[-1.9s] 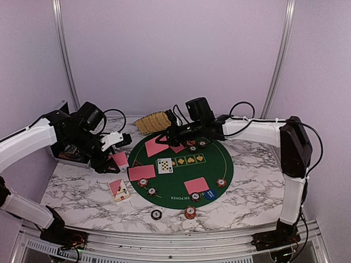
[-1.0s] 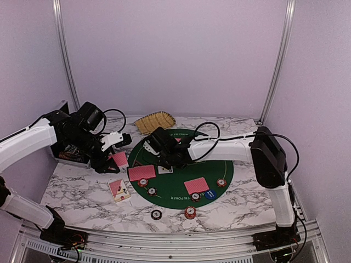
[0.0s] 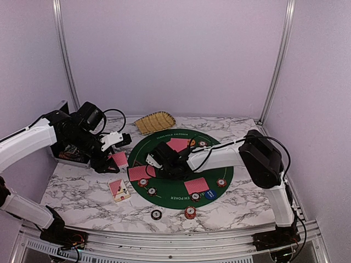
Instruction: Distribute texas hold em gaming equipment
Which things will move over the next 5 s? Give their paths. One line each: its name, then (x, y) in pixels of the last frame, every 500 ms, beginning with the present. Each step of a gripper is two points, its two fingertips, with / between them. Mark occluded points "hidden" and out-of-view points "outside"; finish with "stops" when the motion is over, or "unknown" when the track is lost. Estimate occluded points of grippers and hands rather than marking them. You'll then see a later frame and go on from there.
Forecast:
robot's right gripper: (165, 169)/(169, 159) (163, 161)/(174, 146) (147, 138)/(164, 134) (135, 141)/(146, 148) (125, 153)/(136, 162) (118, 155)/(128, 166) (108, 157)/(117, 168) (104, 157)/(113, 169) (105, 158)/(113, 169) (109, 160)/(116, 170) (109, 160)/(116, 171)

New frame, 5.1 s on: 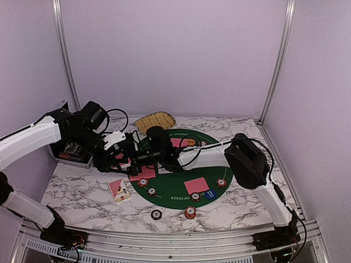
red-backed black number card: (122, 159) (126, 158) (126, 158) (126, 158) (126, 158) (126, 158) (126, 157) (127, 157) (142, 148) (167, 129) hidden
robot's right gripper: (109, 160)/(116, 170) (121, 155)/(127, 163) (128, 152)/(131, 156) (124, 153)/(131, 163) (119, 160)/(125, 168) (125, 158)/(130, 164) (130, 157)/(131, 159) (136, 154)/(136, 154) (150, 148)/(150, 148) (170, 128)/(170, 128) (178, 142)/(178, 142)

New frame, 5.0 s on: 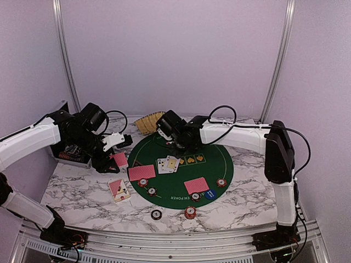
robot's right gripper: (178, 145)/(178, 145) (177, 158)/(177, 158) (173, 167)/(173, 167) (172, 175)/(177, 164) (162, 143)/(179, 129) (153, 133)/(169, 133) (136, 143)/(151, 149) (125, 148)/(139, 157) (120, 150)/(133, 160) (113, 159)/(125, 170) (108, 160)/(119, 171)

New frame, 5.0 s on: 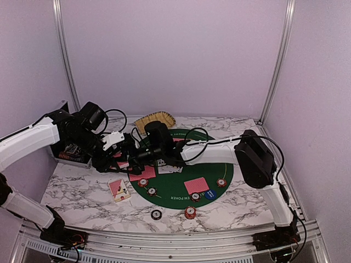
red-backed playing card: (120, 159) (123, 159) (124, 158) (126, 157) (135, 155) (162, 153) (185, 155) (187, 161) (190, 163) stops
robot's right gripper: (108, 159)/(119, 171) (117, 160)/(125, 168) (123, 158)/(126, 162) (130, 156)/(130, 156) (141, 152)/(141, 152) (172, 146)/(172, 146) (188, 152)/(188, 152) (191, 158)/(191, 158) (196, 161)/(196, 161) (193, 160)/(198, 161) (191, 158)/(203, 159)

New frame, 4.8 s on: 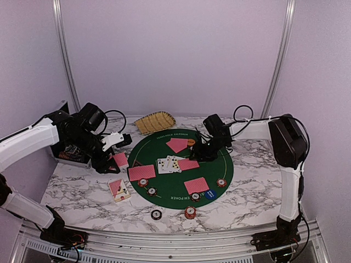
robot's right gripper: (191, 159)/(200, 160) (191, 153)/(205, 156) (149, 143)/(163, 151) (123, 156)/(135, 166) (112, 159)/(124, 170) (109, 163)/(119, 173) (116, 161)/(124, 168) (123, 158)/(127, 163) (129, 155)/(131, 157) (137, 154)/(140, 158) (135, 152)/(143, 161)

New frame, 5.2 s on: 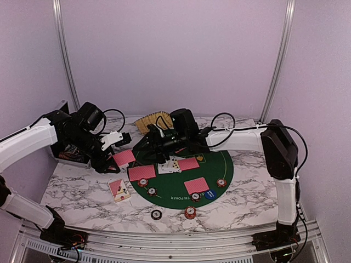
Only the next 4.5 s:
red-backed card deck: (120, 161) (120, 161) (120, 161) (119, 161) (116, 159) (110, 158) (104, 160) (102, 164) (104, 167) (107, 169)
red-backed playing card: (124, 158) (124, 158) (124, 158) (129, 157) (159, 149) (181, 154) (192, 163) stops
robot's left gripper: (115, 159)/(119, 171) (115, 159)/(119, 171) (115, 159)/(119, 171) (114, 158)/(118, 171) (113, 157)/(117, 170) (105, 154)/(110, 166) (97, 158)/(104, 169) (95, 161)/(102, 171) (96, 166)/(105, 174) (101, 169)/(111, 176)
robot's right gripper: (134, 150)/(142, 160) (119, 157)/(126, 165) (127, 157)/(130, 161) (133, 156)/(133, 156) (153, 148)/(153, 148) (197, 149)/(197, 149) (201, 163)/(201, 163) (197, 160)/(204, 162) (200, 143)/(213, 148) (202, 141)/(220, 147)

